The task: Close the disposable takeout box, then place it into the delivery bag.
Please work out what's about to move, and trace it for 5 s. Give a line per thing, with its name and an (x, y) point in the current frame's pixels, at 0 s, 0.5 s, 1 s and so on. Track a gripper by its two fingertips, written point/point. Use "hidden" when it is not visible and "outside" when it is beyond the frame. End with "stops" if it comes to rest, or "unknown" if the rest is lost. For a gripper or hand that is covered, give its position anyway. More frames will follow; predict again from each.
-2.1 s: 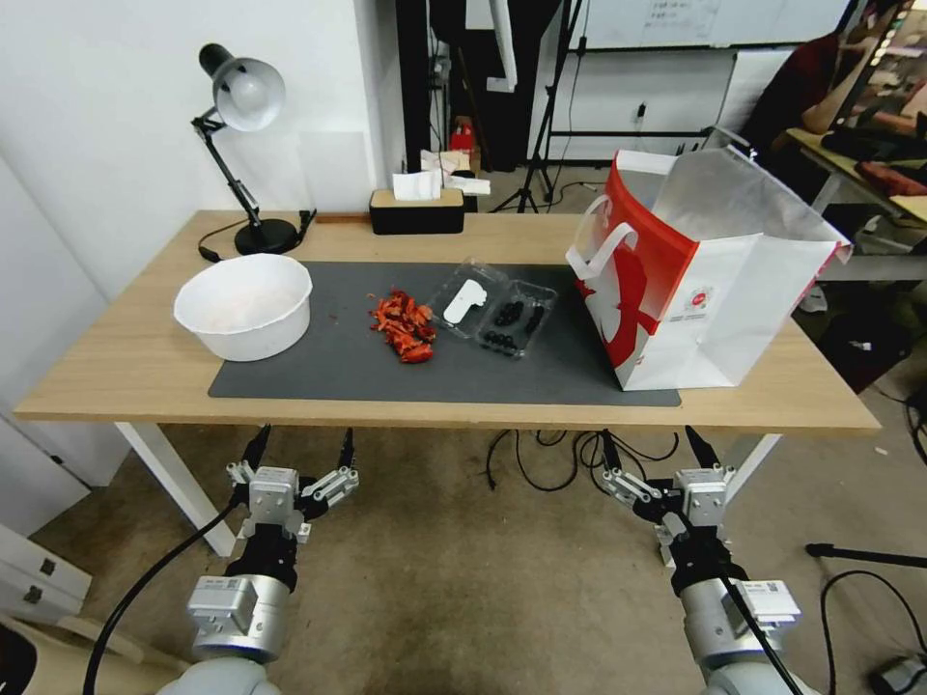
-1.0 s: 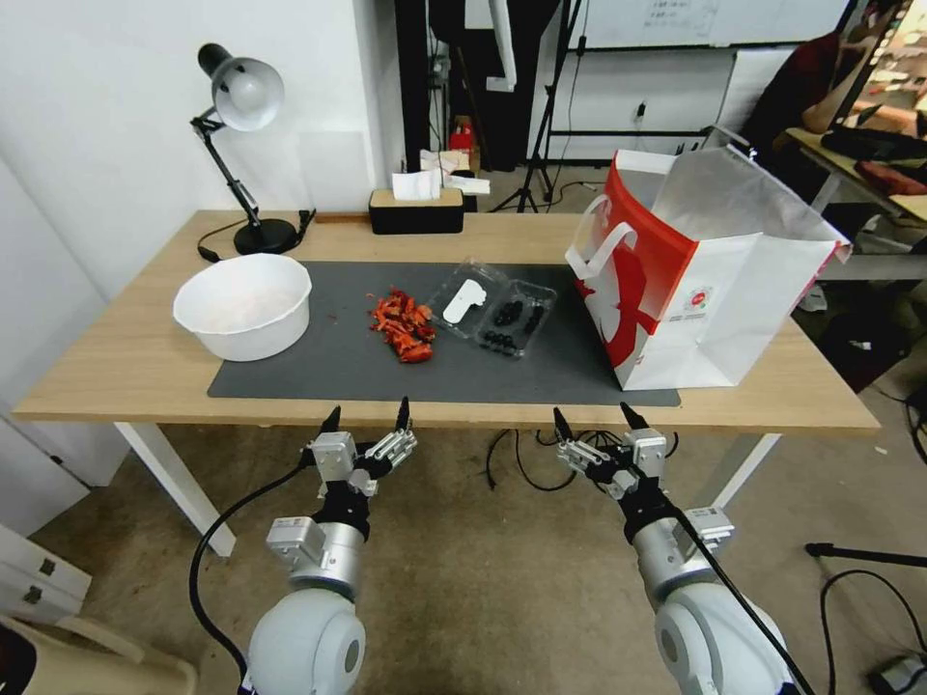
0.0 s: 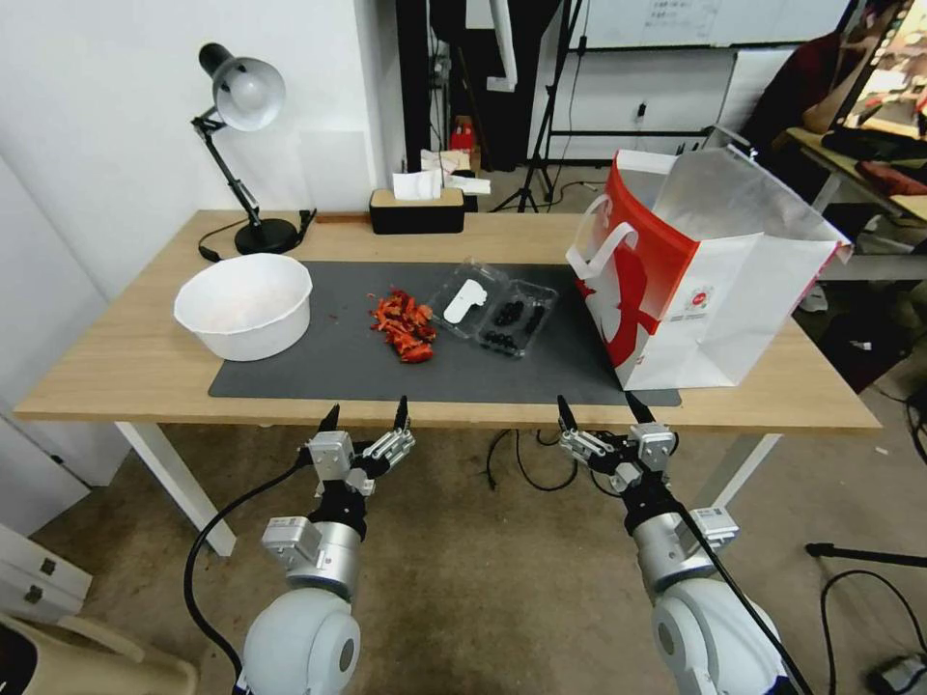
robot's left gripper: (339, 405)/(403, 397) (324, 402)/(390, 394) (307, 406)/(375, 398) (297, 410)/(366, 400) (300, 409)/(370, 399) (304, 409)/(373, 399) stops
robot's right gripper: (628, 391)/(563, 395) (591, 358)/(530, 378) (553, 330)/(494, 331) (557, 330)/(499, 318) (565, 346)/(510, 328) (564, 357)/(511, 336) (572, 359)/(517, 338) (578, 359)/(523, 340) (584, 362)/(528, 343) (594, 360)/(537, 343) (612, 358)/(553, 343)

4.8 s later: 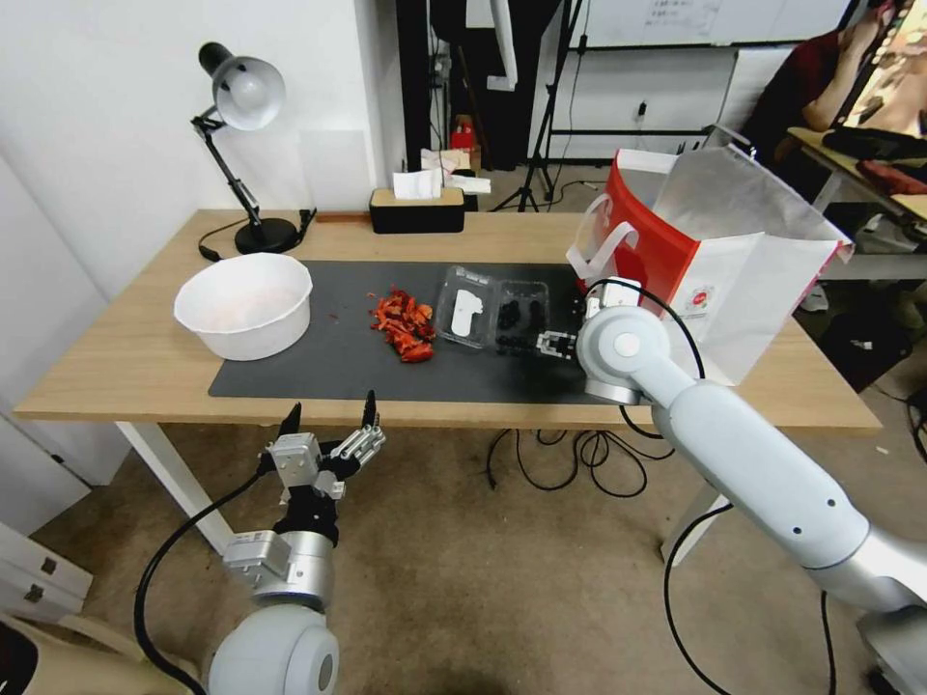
robot's left gripper: (300, 404)/(370, 392) (302, 404)/(372, 393) (300, 404)/(370, 392) (299, 403)/(369, 390) (306, 404)/(374, 394) (307, 400)/(375, 390) (308, 396)/(375, 387) (309, 398)/(375, 389) (316, 402)/(382, 395) (321, 385)/(388, 381) (393, 367)/(438, 348)
robot's right gripper: (607, 358)/(549, 343) (615, 360)/(557, 345) (606, 354)/(548, 340) (587, 298)/(531, 282) (625, 262)/(555, 268) (663, 322)/(586, 322) (656, 412)/(582, 408) (654, 444)/(582, 439) stops

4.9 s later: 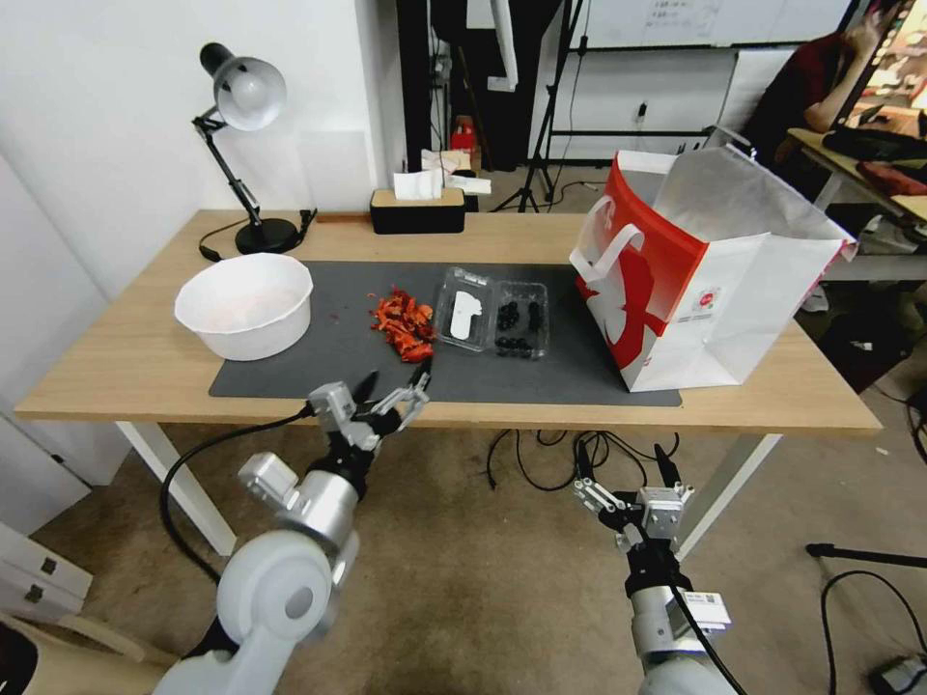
clear plastic takeout box: (492, 314) (492, 314) (492, 314) (492, 314) (492, 314) (492, 314) (492, 314) (505, 310) (519, 308) stops
robot's left gripper: (376, 373)/(427, 358) (452, 340)/(487, 310) (464, 324)/(502, 293) (460, 343)/(502, 312) (468, 352)/(510, 321) (479, 358)/(519, 327) (471, 349)/(509, 316) (478, 327)/(514, 292) (499, 318)/(536, 284) (502, 325)/(545, 300) (512, 322)/(537, 319)
robot's right gripper: (657, 444)/(584, 440) (663, 440)/(589, 435) (681, 432)/(606, 426) (686, 429)/(610, 423) (684, 427)/(609, 422) (689, 429)/(613, 423) stops

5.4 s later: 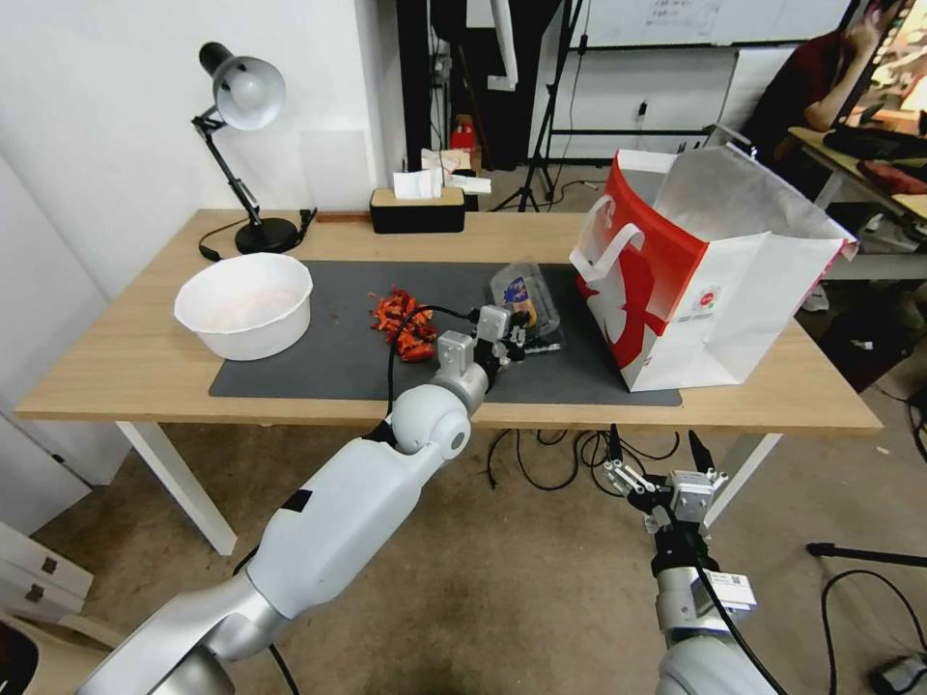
robot's left gripper: (529, 310)/(530, 311) (549, 318)/(550, 318) (544, 331)/(544, 332) (531, 331)/(531, 332) (530, 336)/(530, 336) (529, 339)/(529, 339) (533, 338)/(533, 338) (535, 339)/(535, 339) (533, 337)/(533, 337) stops
robot's right gripper: (692, 431)/(616, 424) (697, 429)/(620, 421) (684, 409)/(611, 401) (650, 346)/(599, 325) (597, 328)/(565, 293) (576, 314)/(544, 276) (581, 319)/(540, 287) (579, 314)/(533, 289) (566, 321)/(520, 297) (566, 311)/(519, 291) (566, 312)/(518, 296)

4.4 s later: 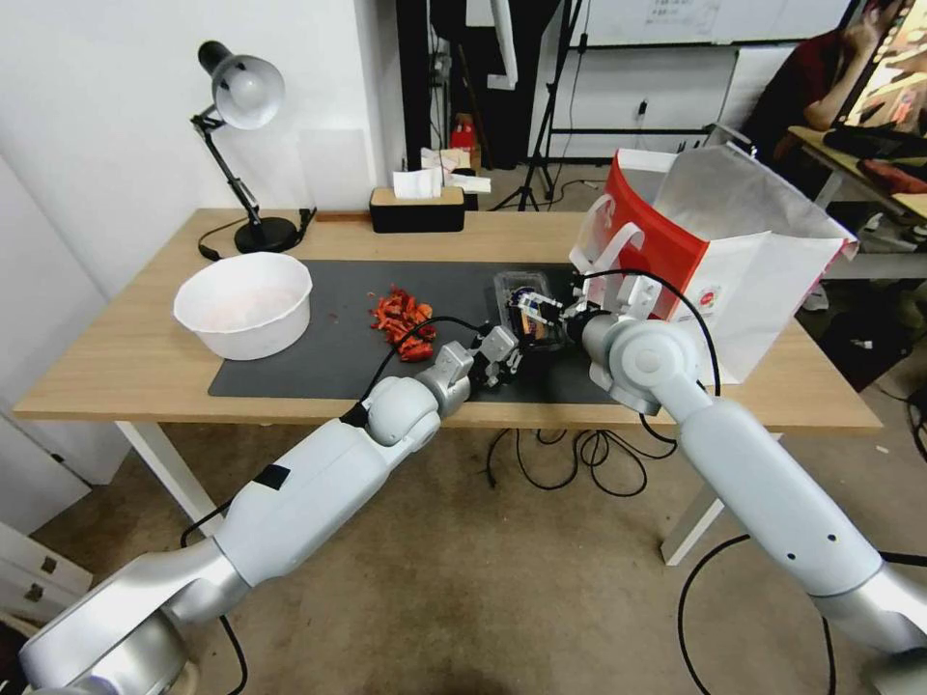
robot's right gripper: (565, 312)/(518, 292) (566, 312)/(518, 294) (560, 316)/(514, 299) (565, 322)/(519, 305) (565, 327)/(520, 309) (558, 329)/(514, 311) (554, 331)/(511, 312) (551, 332)/(506, 313) (549, 326)/(515, 311) (544, 319)/(533, 314) (541, 318)/(540, 318)

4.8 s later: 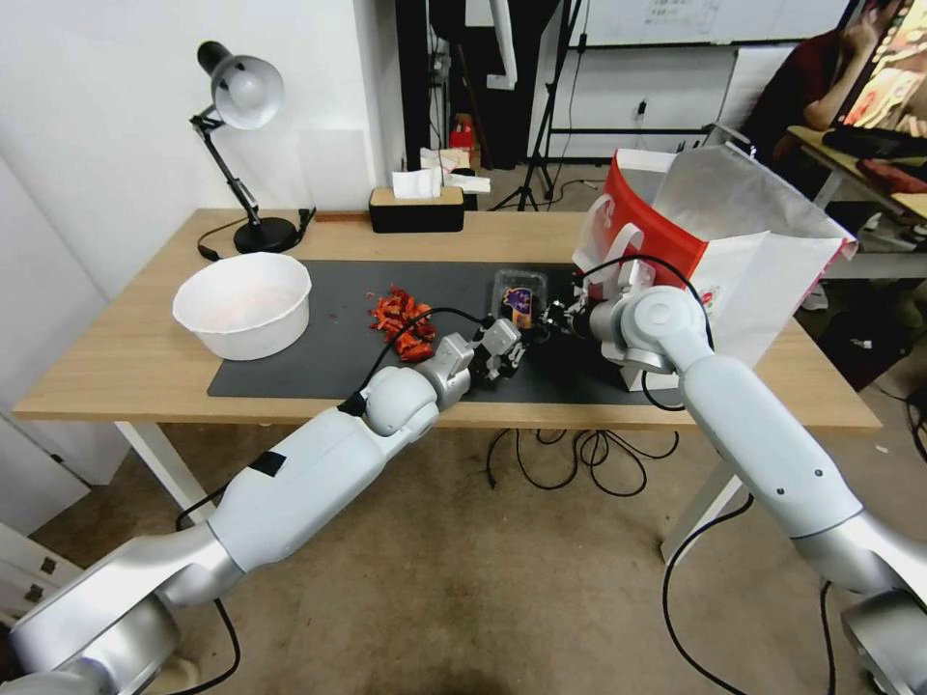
clear plastic takeout box: (519, 308) (519, 308) (520, 308) (522, 306) (535, 292) (539, 275) (534, 247) (521, 211) (538, 161) (634, 95) (716, 86)
robot's left gripper: (536, 330)/(537, 330) (514, 339)/(514, 339) (472, 333)/(472, 334) (448, 341)/(449, 341) (411, 341)/(442, 350) (386, 342)/(447, 356) (382, 340)/(443, 353) (381, 338)/(442, 351) (379, 335)/(440, 349) (380, 338)/(441, 353) (384, 341)/(444, 356)
robot's right gripper: (540, 317)/(539, 317) (539, 316)/(538, 315) (541, 313)/(540, 312) (545, 308)/(544, 308) (558, 293)/(557, 293) (564, 277)/(563, 277) (557, 258)/(556, 257) (552, 222)/(551, 222) (555, 170)/(553, 170) (677, 104)/(676, 103) (774, 93)/(772, 93)

